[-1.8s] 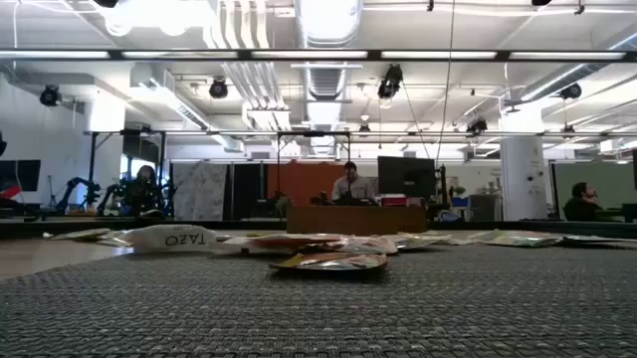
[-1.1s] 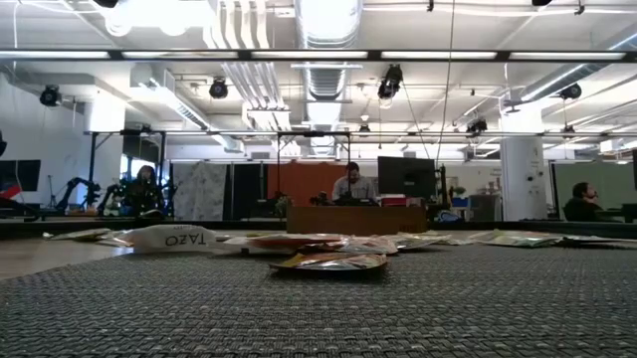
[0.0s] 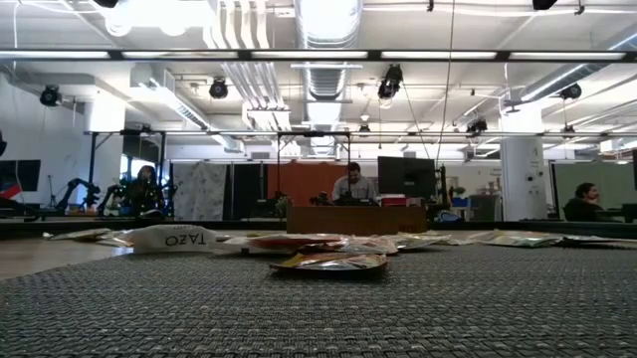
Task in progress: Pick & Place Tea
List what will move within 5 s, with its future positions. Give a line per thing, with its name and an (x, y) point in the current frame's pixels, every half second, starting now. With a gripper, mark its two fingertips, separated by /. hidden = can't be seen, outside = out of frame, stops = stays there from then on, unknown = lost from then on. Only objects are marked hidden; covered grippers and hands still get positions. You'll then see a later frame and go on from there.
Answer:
robot's left gripper: outside outside outside outside (222, 23)/(224, 17) (233, 35)/(235, 30) (228, 106)/(231, 103) (230, 173)/(230, 173) (263, 156)/(263, 156) (321, 136)/(321, 136) (382, 165)/(382, 165)
robot's right gripper: outside outside outside (464, 132)/(470, 136) (465, 154)/(481, 162) (407, 153)/(421, 167) (346, 168)/(361, 186) (316, 192)/(333, 210) (445, 199)/(464, 207) (506, 222)/(527, 228) (510, 236)/(530, 243)

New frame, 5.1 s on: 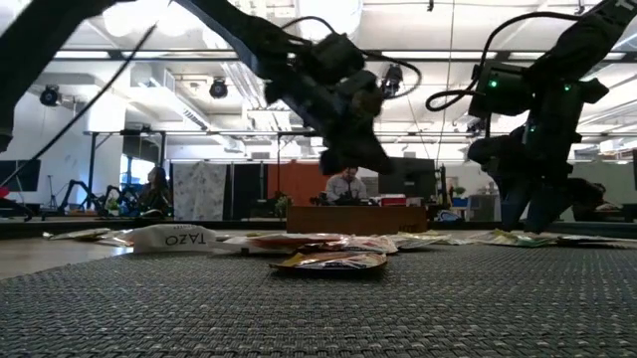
white and light orange Tazo tea packet: (492, 237) (484, 236) (484, 236) hidden (480, 223) (443, 171) (406, 119) (383, 86) (380, 84) (378, 81) (376, 77)
green and yellow foil tea packet: (520, 239) (505, 240) (504, 240) (504, 240) stops
robot's left gripper: (394, 169)/(394, 169) (421, 207)/(421, 207) (429, 197)/(429, 197) (424, 217)/(424, 217) (397, 168)/(397, 168) (357, 106)/(357, 106) (358, 79)/(362, 68) (362, 86)/(366, 73) (360, 90)/(364, 78) (360, 86)/(364, 74) (364, 76)/(367, 63)
robot's right gripper: (507, 235)/(526, 243) (477, 226)/(494, 238) (491, 239)/(505, 251) (484, 246)/(487, 250) (460, 215)/(460, 215) (414, 139)/(414, 139) (392, 92)/(392, 92) (387, 78)/(387, 78) stops

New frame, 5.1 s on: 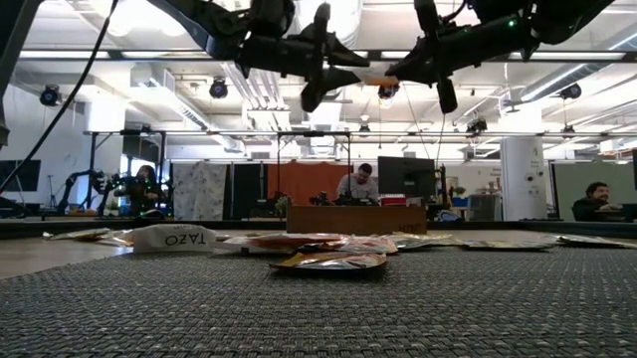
white and light orange Tazo tea packet: (376, 77) (374, 81) (375, 93) (376, 105) (377, 117) (377, 117) (379, 128) (385, 154) (391, 179) (394, 197) (392, 204)
robot's left gripper: (366, 73)/(368, 62) (366, 75)/(367, 75) (359, 97)/(359, 97) (369, 106)/(369, 106) (369, 113)/(369, 113) (370, 111)/(370, 111) (367, 114)/(369, 112) (324, 137)/(330, 133) (261, 119)/(268, 111) (250, 123)/(256, 115) (250, 123)/(256, 116)
robot's right gripper: (383, 77)/(383, 77) (381, 82)/(381, 82) (387, 88)/(391, 98) (391, 82)/(394, 91) (378, 93)/(378, 99) (378, 102)/(378, 107) (379, 109)/(379, 109) (385, 132)/(385, 132) (386, 183)/(386, 183) (391, 178)/(391, 178) (389, 196)/(389, 196)

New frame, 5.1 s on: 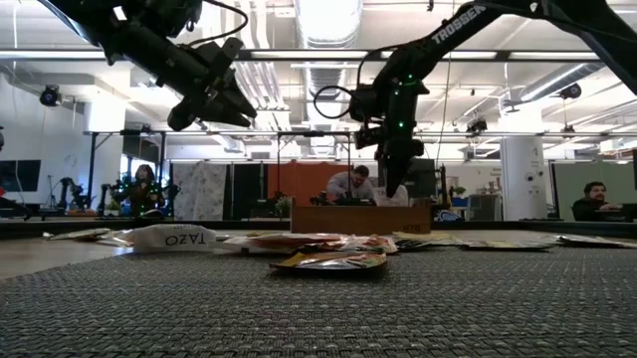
robot's left gripper: (250, 123)/(256, 116) (250, 123)/(257, 116) (246, 131)/(252, 124) (176, 175)/(174, 169) (118, 178)/(98, 175) (124, 219)/(101, 225) (134, 239)/(114, 246) (171, 219)/(156, 225) (160, 214)/(145, 220) (157, 210)/(142, 217) (150, 217)/(135, 228)
robot's right gripper: (388, 196)/(388, 196) (387, 196)/(386, 195) (385, 180)/(383, 177) (357, 132)/(362, 139) (341, 116)/(350, 128) (294, 121)/(311, 141) (294, 153)/(314, 176) (288, 144)/(306, 169) stops

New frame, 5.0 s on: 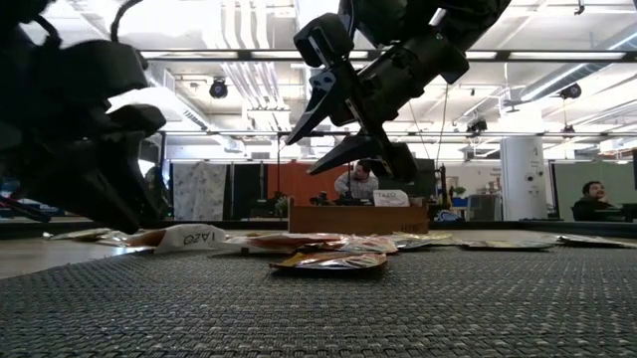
white and dark orange Tazo tea packet: (179, 239) (188, 235) (196, 232) (207, 198) (221, 117) (230, 58) (237, 49) (246, 51) (254, 54) (255, 64) (257, 74)
robot's left gripper: (150, 217)/(135, 228) (165, 224)/(154, 238) (175, 227)/(167, 242) (195, 225)/(195, 225) (220, 99)/(220, 99) (223, 34)/(223, 34) (233, 32)/(233, 32) (250, 49)/(250, 49) (252, 41)/(252, 41) (253, 56)/(253, 56) (252, 66)/(252, 66)
robot's right gripper: (290, 146)/(308, 172) (290, 146)/(309, 172) (292, 148)/(310, 174) (295, 153)/(314, 178) (261, 95)/(276, 121) (250, 16)/(260, 42) (249, 16)/(262, 50) (250, 23)/(261, 50) (251, 29)/(262, 54) (258, 51)/(263, 59) (298, 90)/(298, 90)

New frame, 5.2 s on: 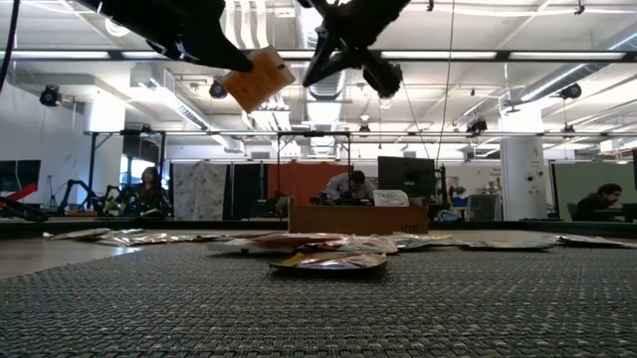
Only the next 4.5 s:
white and dark orange Tazo tea packet: (258, 79) (247, 74) (241, 67) (253, 61) (269, 62) (276, 70) (283, 81) (317, 104) (346, 110) (380, 145)
robot's left gripper: (251, 66)/(251, 66) (238, 67)/(238, 67) (235, 58)/(235, 58) (247, 58)/(247, 58) (270, 54)/(270, 54) (272, 59)/(272, 59) (274, 57)/(279, 59) (250, 64)/(259, 63) (230, 96)/(236, 88) (219, 131)/(224, 123)
robot's right gripper: (304, 85)/(304, 85) (299, 56)/(304, 64) (277, 38)/(292, 63) (272, 41)/(287, 67) (273, 43)/(286, 66) (283, 60)/(287, 67) (290, 72)/(290, 72) (325, 96)/(325, 96) (354, 100)/(354, 100) (390, 138)/(390, 138)

